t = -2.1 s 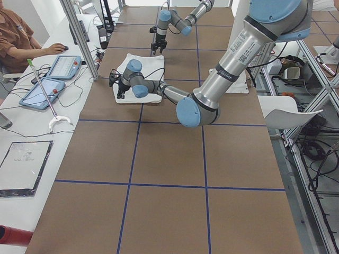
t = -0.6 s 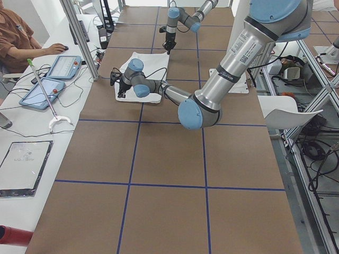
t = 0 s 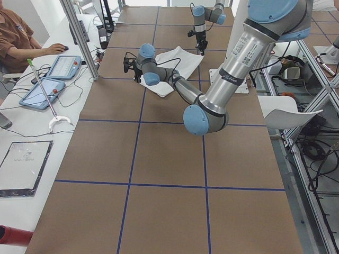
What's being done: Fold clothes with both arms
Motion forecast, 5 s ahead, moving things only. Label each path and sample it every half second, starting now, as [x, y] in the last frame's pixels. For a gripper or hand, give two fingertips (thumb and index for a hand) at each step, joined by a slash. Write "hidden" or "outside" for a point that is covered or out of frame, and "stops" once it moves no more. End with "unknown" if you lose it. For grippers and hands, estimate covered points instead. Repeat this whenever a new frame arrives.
white cloth garment: [170, 71] [178, 70] [179, 70] [179, 70] [179, 70] [174, 72] [168, 75] [161, 79] [154, 83] stops
human hand on the left: [61, 52]/[67, 49] [61, 52]/[67, 49] [50, 58]/[54, 57] [37, 65]/[38, 67] [23, 72]/[22, 76] stops
robot's left gripper: [136, 81]/[136, 78] [157, 77]/[156, 73] [172, 85]/[171, 80] [176, 91]/[174, 86] [173, 94]/[172, 90] [164, 92]/[164, 92] [137, 93]/[137, 93] [120, 93]/[120, 92] [122, 90]/[122, 85] [128, 92]/[128, 87] [131, 93]/[130, 89]
robot's right gripper: [203, 55]/[203, 55] [212, 56]/[215, 54] [190, 49]/[198, 45] [176, 44]/[184, 42] [175, 45]/[182, 42] [174, 45]/[182, 43] [174, 44]/[182, 42] [172, 45]/[180, 43] [176, 52]/[182, 50] [184, 62]/[186, 56] [185, 69]/[182, 62]

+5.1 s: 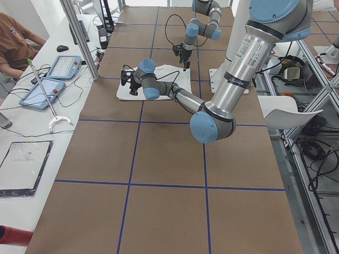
robot's left gripper: [131, 93]/[131, 89] [131, 93]/[131, 89] [131, 93]/[131, 89] [131, 91]/[131, 87] [132, 91]/[132, 86] [132, 92]/[132, 87] [132, 92]/[132, 87] [132, 92]/[132, 88] [132, 92]/[132, 88] [132, 92]/[132, 87] [140, 88]/[140, 83]
robot's right gripper: [185, 70]/[181, 63] [184, 72]/[180, 64] [186, 65]/[182, 58] [187, 64]/[185, 57] [186, 66]/[191, 61] [185, 68]/[193, 65] [185, 69]/[193, 67] [184, 70]/[191, 67] [185, 70]/[191, 68] [187, 70]/[188, 70] [187, 69]/[188, 69]

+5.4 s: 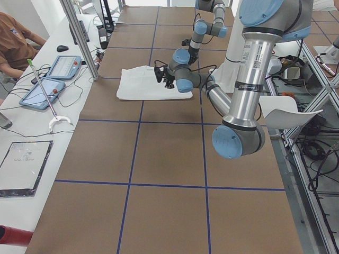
white cloth garment: [154, 83] [154, 83] [154, 83] [154, 83] [154, 83] [157, 82] [163, 81] [166, 81] [165, 81] [161, 81] [158, 82]
robot's left gripper: [167, 87]/[166, 83] [182, 94]/[179, 89] [187, 98]/[184, 92] [192, 100]/[189, 94] [191, 97]/[191, 96] [192, 93]/[192, 93] [201, 86]/[201, 86] [207, 80]/[207, 80] [195, 77]/[195, 77] [173, 76]/[173, 76] [156, 81]/[156, 81]
robot's right gripper: [187, 68]/[188, 68] [188, 68]/[188, 68] [188, 69]/[188, 68] [188, 69]/[188, 68] [188, 69]/[188, 68] [188, 68]/[189, 68] [197, 66]/[198, 66] [201, 61]/[201, 61] [188, 57]/[188, 57] [169, 56]/[169, 56] [154, 60]/[155, 60]

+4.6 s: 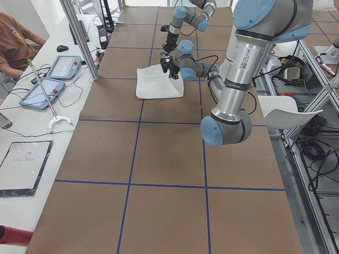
white cloth garment: [160, 81] [158, 82] [153, 82] [149, 83] stops
robot's left gripper: [170, 77]/[170, 76] [155, 82]/[155, 81] [145, 86]/[145, 86] [138, 89]/[138, 88] [128, 94]/[127, 89] [125, 100]/[126, 95] [122, 114]/[125, 108] [116, 141]/[124, 132] [123, 167]/[132, 154] [128, 179]/[139, 161] [128, 179]/[138, 161]
robot's right gripper: [167, 56]/[167, 56] [153, 61]/[153, 61] [145, 65]/[145, 65] [141, 66]/[142, 65] [134, 59]/[140, 58] [136, 47]/[142, 43] [145, 25]/[148, 21] [158, 11]/[159, 7] [165, 0]/outside stops

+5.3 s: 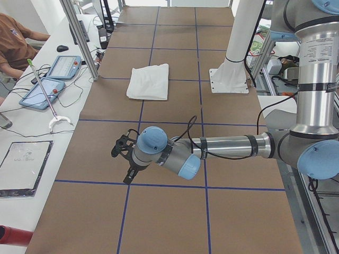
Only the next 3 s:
robot's left gripper: [128, 179]/[138, 161] [129, 180]/[138, 162] [129, 179]/[138, 161] [133, 175]/[141, 157] [134, 176]/[142, 158] [133, 174]/[141, 156] [132, 172]/[141, 155]

